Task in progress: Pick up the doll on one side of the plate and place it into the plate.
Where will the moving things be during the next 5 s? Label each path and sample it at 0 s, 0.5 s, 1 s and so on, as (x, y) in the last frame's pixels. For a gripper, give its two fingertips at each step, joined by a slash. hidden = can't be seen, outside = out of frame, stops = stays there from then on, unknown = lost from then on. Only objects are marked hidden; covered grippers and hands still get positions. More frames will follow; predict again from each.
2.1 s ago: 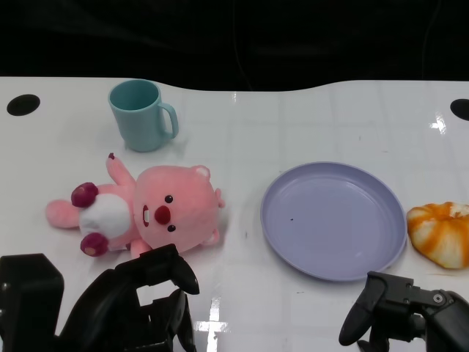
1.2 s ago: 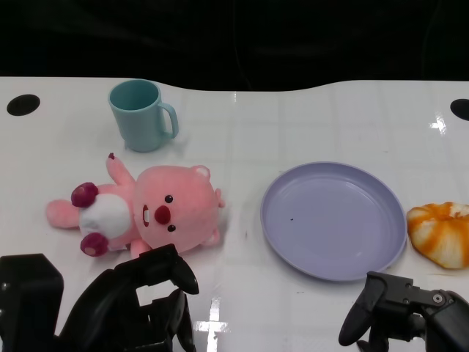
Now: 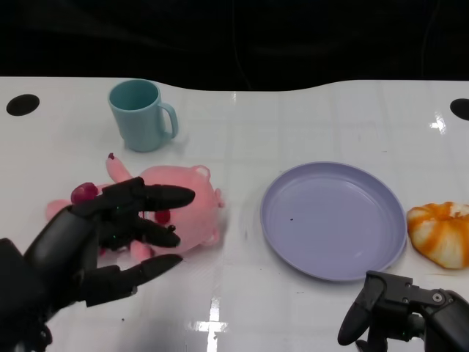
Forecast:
pink plush doll: (142, 209) (142, 209) (142, 209) (142, 209) (142, 208) (141, 204) (145, 207) (153, 209) (165, 203) (195, 182) (256, 170)
left gripper: (181, 258)/(194, 195) (161, 252)/(173, 181) (142, 247)/(152, 167) (125, 242)/(135, 159) (122, 240)/(134, 176) (118, 232)/(129, 188) (122, 236)/(132, 192) (132, 238)/(141, 189) (148, 230)/(153, 176) (180, 209)/(184, 152) (238, 197)/(245, 141)
right gripper: (358, 342)/(341, 343) (358, 342)/(342, 343) (359, 343)/(343, 344) (359, 343)/(343, 344) (358, 345)/(342, 346) (358, 346)/(342, 347) (358, 348)/(343, 349) (359, 347)/(343, 347) (358, 344)/(342, 345) (352, 345)/(337, 346) (344, 347)/(329, 348)

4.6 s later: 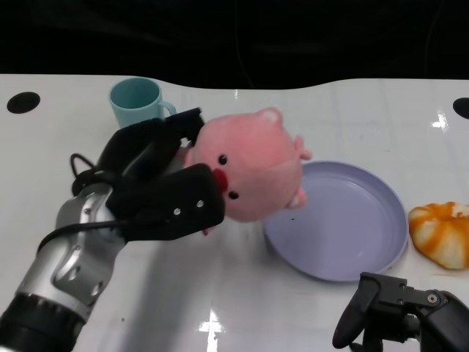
pink plush doll: (204, 177) (269, 169) (311, 174) (327, 191) (321, 210) stops
left gripper: (190, 204)/(195, 147) (250, 195)/(257, 139) (289, 198)/(298, 145) (304, 212)/(319, 154) (300, 224)/(329, 149) (299, 222)/(327, 127) (289, 221)/(313, 128) (261, 249)/(285, 169) (227, 264)/(253, 231) (207, 282)/(230, 277) (197, 296)/(214, 292)
right gripper: (351, 345)/(336, 346) (343, 347)/(327, 349) (339, 349)/(323, 351) (340, 350)/(324, 351) (344, 350)/(328, 351) (350, 348)/(335, 349) (352, 348)/(336, 349) (351, 346)/(336, 348) (351, 345)/(336, 346) (353, 344)/(337, 345) (357, 344)/(342, 346)

